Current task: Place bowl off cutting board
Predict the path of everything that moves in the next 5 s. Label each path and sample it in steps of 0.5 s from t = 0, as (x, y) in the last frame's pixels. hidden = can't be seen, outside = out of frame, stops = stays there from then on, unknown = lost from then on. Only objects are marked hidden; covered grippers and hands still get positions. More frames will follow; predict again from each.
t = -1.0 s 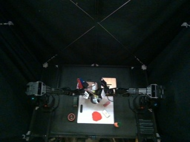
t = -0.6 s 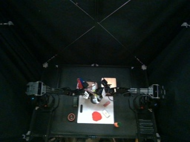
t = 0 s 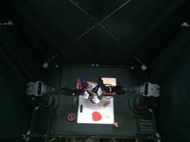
steel bowl: (96, 98) (96, 98) (96, 99) (95, 99) (95, 100) (95, 100) (94, 101) (90, 104) (84, 106) (78, 104) (73, 97)
green-handled metal scoop: (93, 93) (94, 95) (100, 95) (108, 100) (117, 106) (118, 107) (116, 107) stops
robot's left gripper: (91, 94) (91, 94) (91, 94) (91, 95) (91, 95) (91, 95) (90, 95) (88, 98) (82, 101) (75, 100) (70, 91)
robot's right gripper: (94, 90) (94, 92) (100, 91) (110, 92) (117, 102) (117, 102) (116, 101) (112, 100) (110, 101) stops

